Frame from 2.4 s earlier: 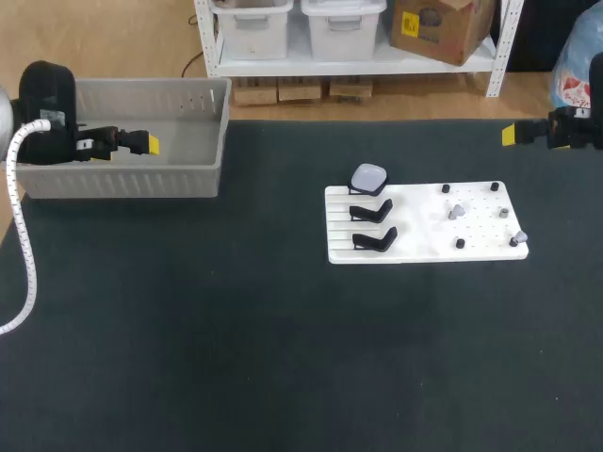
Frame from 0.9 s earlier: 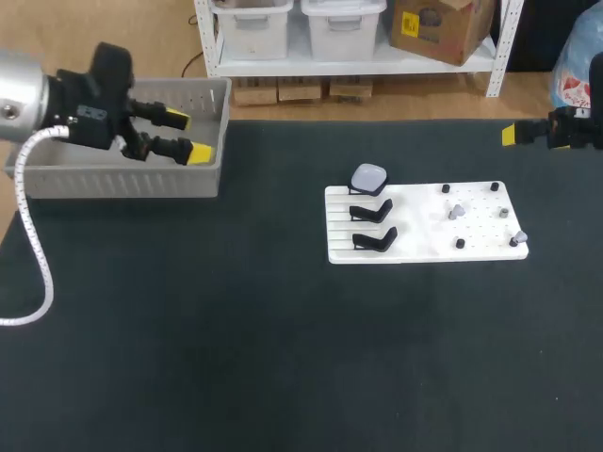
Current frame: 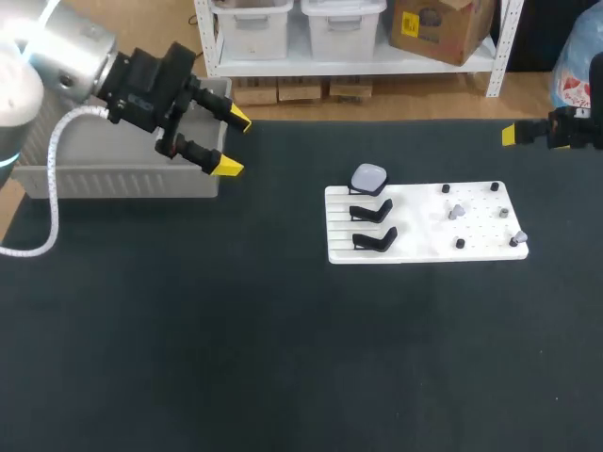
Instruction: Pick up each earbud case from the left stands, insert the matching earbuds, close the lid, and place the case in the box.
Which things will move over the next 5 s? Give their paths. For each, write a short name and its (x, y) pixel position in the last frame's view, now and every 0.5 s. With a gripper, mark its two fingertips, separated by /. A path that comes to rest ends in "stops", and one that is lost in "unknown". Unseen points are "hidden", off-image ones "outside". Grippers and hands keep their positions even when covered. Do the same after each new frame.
robot's left gripper: (246, 127)/(239, 168) (263, 138)/(255, 179) (293, 148)/(288, 186) (313, 155)/(309, 189) (331, 163)/(328, 197) (346, 163)/(343, 195) (355, 167)/(351, 195) (356, 168)/(354, 192) (362, 171)/(361, 195) (364, 170)/(363, 193) (367, 175)/(366, 190)

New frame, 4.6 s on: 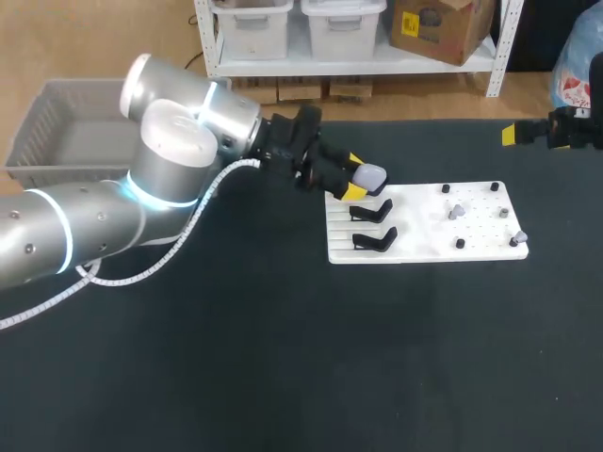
lavender earbud case: (368, 177) (368, 177) (370, 172) (366, 139) (352, 122) (346, 133) (351, 140) (358, 146) (365, 151) stops
robot's left gripper: (364, 171)/(364, 193) (367, 175)/(366, 190) (368, 175)/(367, 183) (367, 141)/(365, 150) (354, 122)/(352, 133) (347, 136)/(346, 147) (346, 136)/(346, 147) (361, 143)/(361, 155) (367, 151)/(367, 163) stops
robot's right gripper: (506, 140)/(548, 143) (506, 140)/(548, 143) (506, 140)/(548, 143) (506, 140)/(548, 143) (506, 140)/(548, 143) (506, 140)/(548, 143) (506, 140)/(548, 143) (498, 146)/(540, 144) (458, 182)/(501, 177) (405, 191)/(451, 187) (366, 178)/(413, 176)

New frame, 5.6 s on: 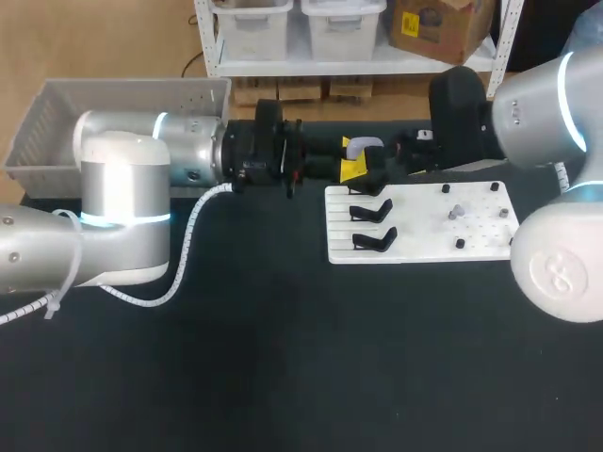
robot's right gripper: (362, 167)/(407, 169) (366, 162)/(411, 165) (368, 142)/(413, 146) (376, 156)/(422, 155) (369, 166)/(415, 167) (368, 155)/(414, 158) (374, 135)/(419, 133) (436, 181)/(486, 171) (509, 224)/(566, 203) (497, 245)/(548, 224) (509, 245)/(533, 235)

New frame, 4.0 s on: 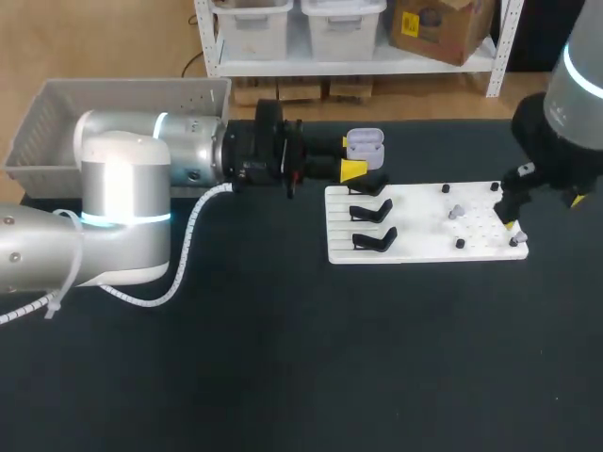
lavender earbud: (520, 238) (520, 238) (520, 238) (520, 238) (520, 238) (520, 238) (516, 234) (507, 224) (494, 214) (469, 199) (443, 184)
robot's right gripper: (509, 224)/(566, 203) (497, 245)/(548, 224) (509, 245)/(533, 235) (512, 244)/(532, 234) (513, 244)/(533, 235) (513, 245)/(532, 237) (517, 243)/(526, 239) (509, 232)/(518, 227) (481, 212)/(492, 209) (446, 194)/(458, 191) (437, 187)/(449, 185)

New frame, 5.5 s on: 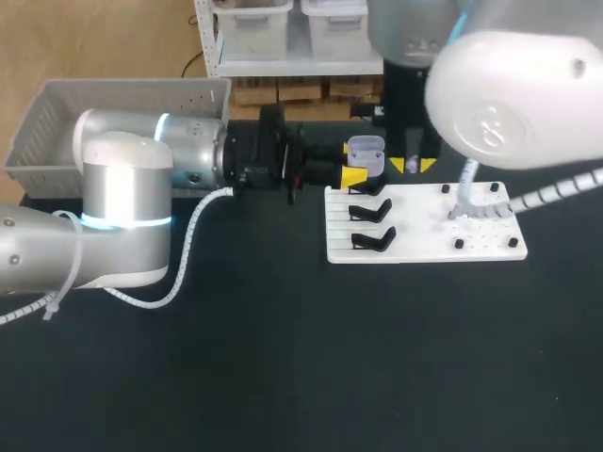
lavender earbud: (412, 165) (397, 155) (395, 153) (373, 150) (371, 149) (369, 148) (367, 148) (368, 149) (369, 152) (370, 155) (374, 157)
robot's right gripper: (408, 168)/(420, 168) (393, 158)/(405, 160) (390, 155)/(402, 156) (377, 152)/(388, 157) (368, 149)/(378, 154) (370, 146)/(379, 151) (368, 147)/(377, 152) (369, 148)/(378, 153) (371, 150)/(379, 155) (372, 152)/(380, 158) (357, 153)/(384, 167)

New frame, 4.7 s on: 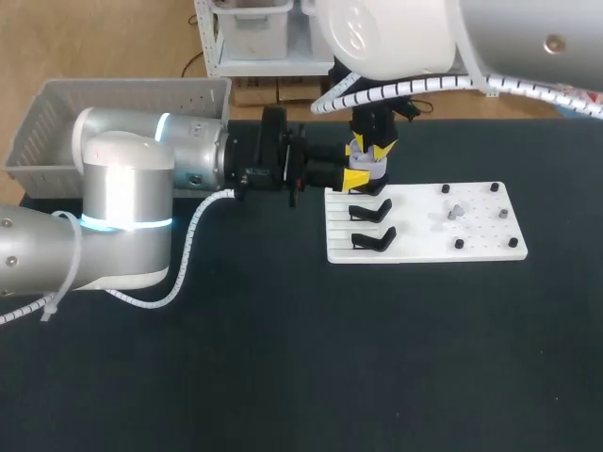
lavender earbud: (457, 211) (457, 211) (457, 211) (457, 211) (457, 211) (457, 211) (457, 211) (457, 211) (457, 211) (456, 202) (439, 177)
robot's right gripper: (371, 154)/(379, 159) (351, 152)/(394, 170) (404, 171)/(449, 184) (450, 187)/(481, 196) (452, 208)/(484, 214) (450, 210)/(475, 216) (451, 210)/(470, 215) (454, 211)/(468, 216) (454, 212)/(464, 215) (454, 203)/(464, 207) (458, 176)/(469, 179)

